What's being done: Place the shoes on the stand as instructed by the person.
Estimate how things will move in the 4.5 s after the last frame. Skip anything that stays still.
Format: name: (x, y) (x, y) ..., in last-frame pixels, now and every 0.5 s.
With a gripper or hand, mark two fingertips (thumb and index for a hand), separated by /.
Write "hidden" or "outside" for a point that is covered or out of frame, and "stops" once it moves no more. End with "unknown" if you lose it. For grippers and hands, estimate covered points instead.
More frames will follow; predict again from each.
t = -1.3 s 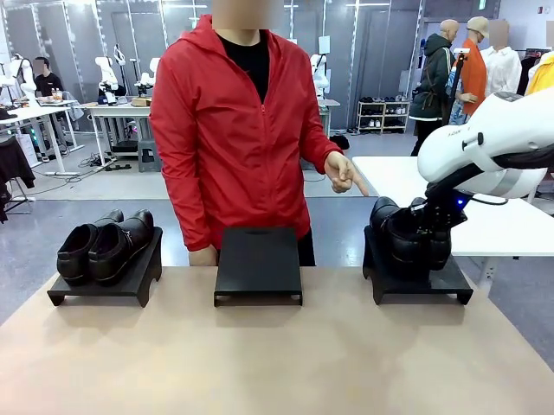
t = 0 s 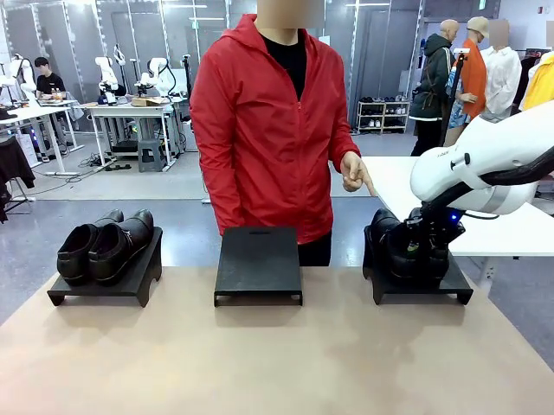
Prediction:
hand on the left: (246, 255)/(241, 264) (254, 247)/(250, 257) (262, 245)/(257, 256) (262, 245)/(257, 255) (248, 246)/(243, 255) (225, 253)/(221, 258) (216, 257)/(213, 262) stops
hand on the right: (353, 179)/(375, 195) (352, 193)/(359, 201) (351, 239)/(355, 243) (350, 238)/(353, 242) (345, 247)/(349, 250) (326, 249)/(330, 253) (313, 254)/(318, 257) (314, 255)/(318, 260) stops
robot's right gripper: (431, 252)/(406, 250) (434, 247)/(405, 245) (434, 246)/(405, 244) (434, 246)/(405, 244) (439, 238)/(410, 234) (493, 226)/(466, 214) outside outside outside outside

